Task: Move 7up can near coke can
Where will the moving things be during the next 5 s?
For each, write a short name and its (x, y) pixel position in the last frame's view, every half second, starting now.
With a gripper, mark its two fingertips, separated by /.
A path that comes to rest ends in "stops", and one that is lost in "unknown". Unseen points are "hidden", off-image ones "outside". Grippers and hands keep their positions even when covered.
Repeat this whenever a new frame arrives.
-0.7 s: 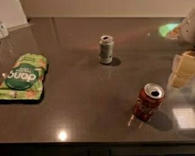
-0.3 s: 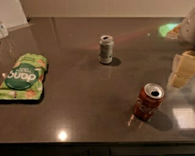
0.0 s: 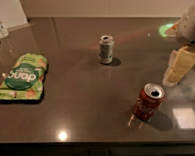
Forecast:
silver and green 7up can: (106, 50) (106, 50) (106, 50) (106, 50) (106, 50) (106, 49) (106, 49) (107, 48) (112, 48) (120, 49) (129, 51)
robot gripper with yellow fingers: (166, 83)/(166, 33) (153, 70)/(159, 27) (137, 60)/(149, 24) (123, 58)/(138, 26) (112, 58)/(128, 29) (105, 56)/(119, 33) (103, 52)/(111, 36) (102, 50)/(107, 38) (108, 50)/(111, 37) (117, 51)/(118, 37) (127, 54)/(126, 39)

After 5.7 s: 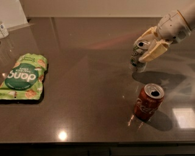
silver and green 7up can: (140, 56) (143, 61) (144, 62) (144, 65) (144, 66) (147, 64) (150, 63) (152, 65) (154, 67) (153, 68) (151, 69)
robot gripper with yellow fingers: (141, 60)/(136, 43) (146, 65)/(138, 48) (148, 67)/(139, 51) (147, 70)/(138, 53) (147, 71)/(137, 54) (150, 69)/(140, 53) (153, 68)/(144, 52) (156, 70)/(146, 54) (158, 73)/(147, 56) (157, 73)/(147, 56) (155, 74)/(144, 57)

